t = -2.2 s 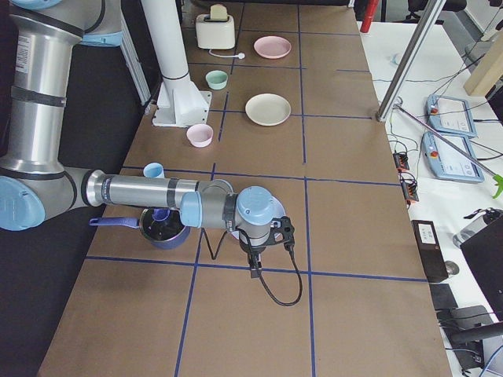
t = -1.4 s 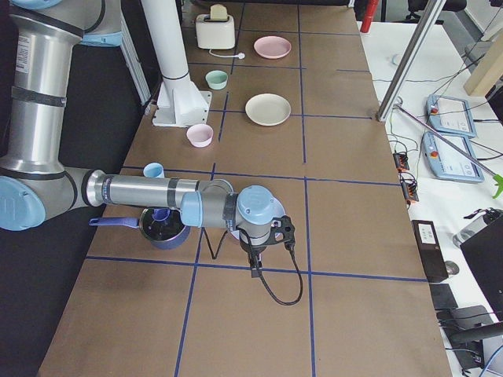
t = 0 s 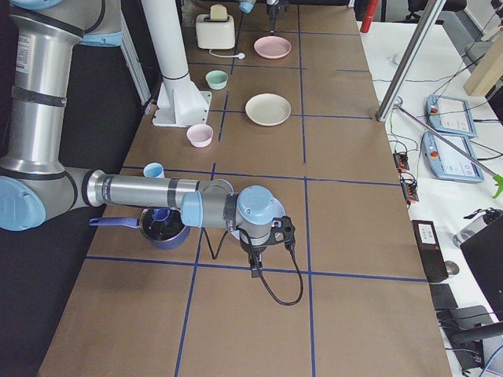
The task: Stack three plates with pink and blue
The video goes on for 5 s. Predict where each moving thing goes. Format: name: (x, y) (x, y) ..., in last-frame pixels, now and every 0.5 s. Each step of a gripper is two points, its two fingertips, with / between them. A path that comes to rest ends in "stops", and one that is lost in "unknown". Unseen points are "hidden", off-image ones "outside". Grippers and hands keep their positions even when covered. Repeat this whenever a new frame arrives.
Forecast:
pink plate: (272, 47) (271, 48) (269, 49) (271, 62) (274, 79) (275, 94) (270, 104) (268, 108) stops
left gripper: (255, 277)/(255, 272) (255, 278)/(255, 272) (255, 278)/(255, 272) (255, 278)/(255, 273) (255, 278)/(255, 273) (255, 278)/(255, 273) (255, 279)/(255, 273) (256, 278)/(256, 272) (257, 277)/(257, 271) (258, 273)/(258, 267) (259, 267)/(259, 260)
right gripper: (272, 36)/(272, 33) (271, 38)/(271, 35) (270, 39)/(270, 37) (270, 51)/(270, 49) (271, 67)/(271, 64) (270, 80)/(270, 77) (265, 89)/(265, 85) (268, 71)/(268, 67) (275, 36)/(275, 33) (279, 14)/(279, 12) outside

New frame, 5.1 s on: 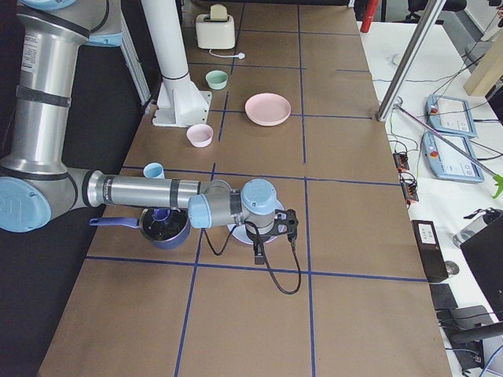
blue plate: (256, 218) (256, 218) (256, 218) (257, 215) (264, 197) (276, 157) (277, 125) (272, 106) (267, 105) stops
left gripper: (259, 265)/(259, 258) (256, 259)/(257, 251) (252, 254)/(254, 245) (251, 249)/(252, 240) (256, 231)/(257, 224) (268, 191)/(270, 184) (269, 152)/(270, 146) (265, 126)/(265, 122) (261, 123)/(261, 119) (265, 127)/(265, 122) (283, 153)/(286, 149)

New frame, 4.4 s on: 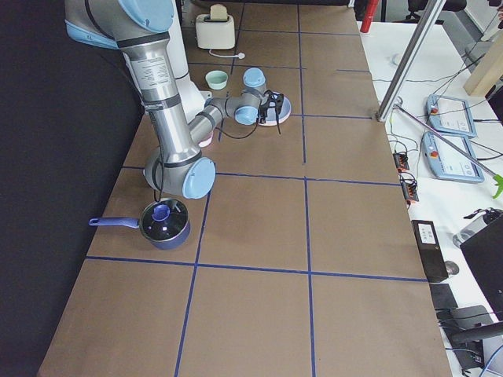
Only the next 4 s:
left gripper: (263, 124)/(263, 119) (281, 150)/(283, 146) (299, 176)/(304, 173) (297, 216)/(301, 212) (275, 265)/(278, 260) (264, 271)/(266, 265) (258, 274)/(258, 269) stops

